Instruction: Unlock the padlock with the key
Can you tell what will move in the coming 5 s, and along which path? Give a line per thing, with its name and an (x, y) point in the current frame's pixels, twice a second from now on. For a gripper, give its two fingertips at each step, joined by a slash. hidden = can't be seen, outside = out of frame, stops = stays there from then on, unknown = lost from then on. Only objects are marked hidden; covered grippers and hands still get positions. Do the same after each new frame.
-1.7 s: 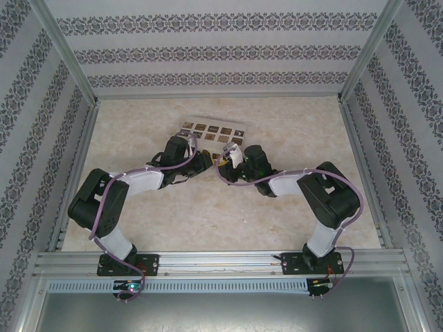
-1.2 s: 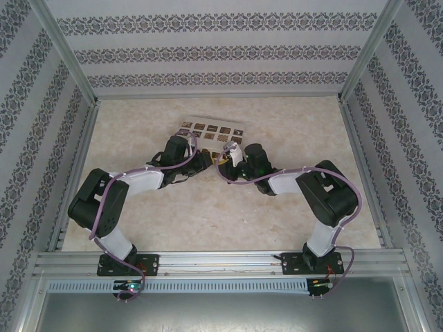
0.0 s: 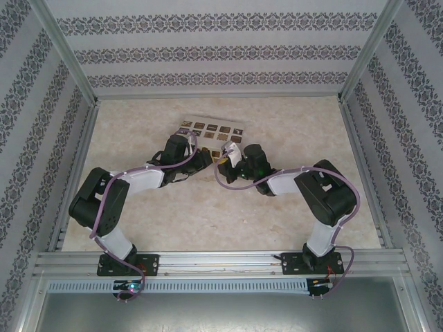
robot's right gripper: (216, 164)/(216, 164) (219, 168)/(219, 168) (222, 169)/(222, 169) (223, 170)/(223, 170) (221, 173)/(221, 173) (221, 171)/(221, 171) (221, 170)/(221, 170) (219, 169)/(219, 169) (216, 166)/(216, 166) (212, 165)/(213, 165) (211, 164)/(211, 164)

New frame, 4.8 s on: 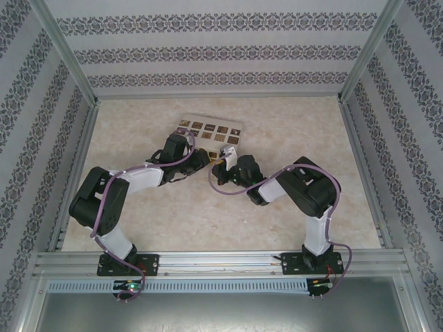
robot's left gripper: (207, 163)/(210, 161) (207, 164)/(210, 162) (208, 170)/(213, 167) (195, 169)/(203, 162) (182, 170)/(189, 163) (186, 170)/(191, 163) (192, 170)/(195, 162) (199, 169)/(201, 162) (204, 167)/(206, 162) (205, 165)/(205, 162) (202, 163)/(203, 161)
robot's right gripper: (211, 164)/(211, 164) (211, 164)/(211, 164) (214, 169)/(214, 169) (214, 170)/(214, 170) (213, 171)/(213, 171) (210, 170)/(210, 170) (210, 169)/(210, 169) (209, 169)/(210, 169) (209, 168)/(209, 168) (209, 167)/(211, 168) (221, 159)/(228, 158)

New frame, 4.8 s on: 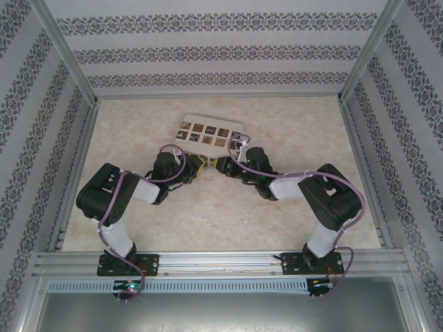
robot's right gripper: (216, 162)/(220, 163) (220, 160)/(234, 149) (223, 173)/(237, 151) (214, 177)/(220, 160) (209, 173)/(211, 165) (209, 171)/(211, 165) (205, 170)/(207, 165) (206, 165)/(206, 165) (205, 164)/(205, 164) (206, 165)/(206, 165) (208, 173)/(208, 173)

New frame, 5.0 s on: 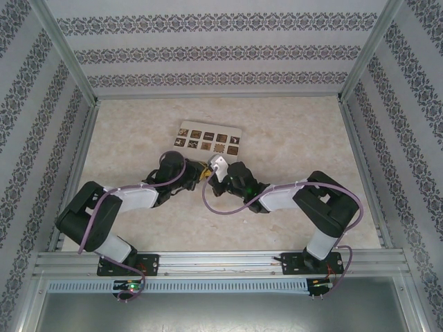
beige box with picture squares: (207, 145) (208, 146) (214, 145) (221, 145) (226, 144) stops
small blue padlock: hidden hidden hidden hidden (235, 167) (231, 166) (227, 166) stops
robot's left gripper: (205, 170)/(205, 169) (205, 173)/(206, 169) (187, 163)/(194, 155) (177, 153)/(186, 147) (178, 155)/(188, 149) (177, 154)/(187, 149) (169, 155)/(183, 148) (168, 155)/(183, 148) (194, 140)/(207, 135) (212, 135)/(223, 132) (213, 143)/(224, 140)
robot's right gripper: (208, 173)/(208, 173) (210, 174)/(210, 174) (218, 173)/(218, 173) (239, 171)/(239, 171) (239, 170)/(239, 170) (236, 174)/(240, 176) (239, 166)/(251, 172) (241, 160)/(254, 166) (235, 161)/(247, 166) (230, 163)/(240, 166) (225, 164)/(234, 167)

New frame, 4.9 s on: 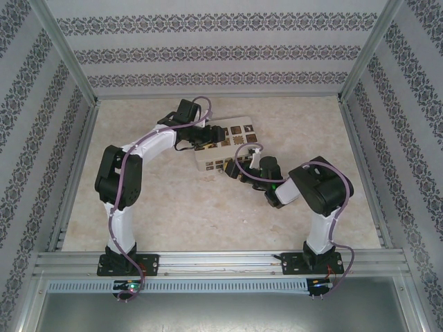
beige box with picture squares: (225, 143) (225, 142) (224, 142) (223, 141) (221, 141) (218, 141) stops
small blue padlock: (226, 166) (226, 166) (225, 166) (225, 166) (225, 166) (226, 165) (229, 162) (247, 154) (262, 165) (262, 192) (257, 212)
small metal key: (221, 171) (221, 171) (221, 171) (221, 171) (222, 172) (222, 171) (225, 167) (243, 158) (260, 169) (261, 198) (257, 218)
robot's left gripper: (213, 143)/(224, 139) (213, 143)/(224, 140) (212, 143)/(223, 140) (212, 143)/(223, 140) (211, 144)/(221, 141) (210, 148)/(220, 145) (211, 148)/(221, 145) (204, 144)/(216, 140) (164, 142)/(183, 139) (140, 155)/(165, 150) (137, 158)/(162, 154)
robot's right gripper: (225, 165)/(234, 167) (223, 162)/(231, 164) (221, 162)/(226, 163) (224, 162)/(226, 163) (226, 162)/(226, 162) (229, 160)/(229, 160) (234, 156)/(234, 156) (252, 147)/(252, 147) (267, 157)/(267, 157) (262, 186)/(262, 186) (256, 206)/(256, 206)

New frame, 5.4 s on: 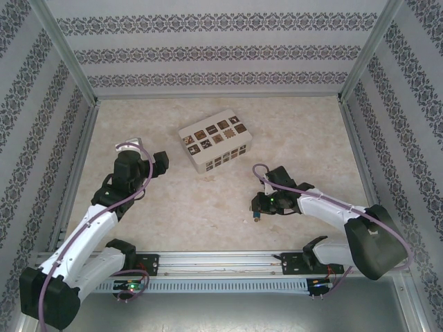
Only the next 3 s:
robot's left gripper: (136, 159)/(161, 154) (130, 157)/(156, 151) (115, 160)/(141, 154) (124, 157)/(149, 156) (127, 161)/(150, 160) (128, 154)/(152, 154) (129, 155)/(152, 154)
robot's right gripper: (253, 208)/(256, 208) (254, 187)/(263, 188) (280, 159)/(298, 162) (290, 160)/(314, 163) (290, 157)/(314, 158) (287, 151)/(310, 151) (287, 148)/(310, 149)

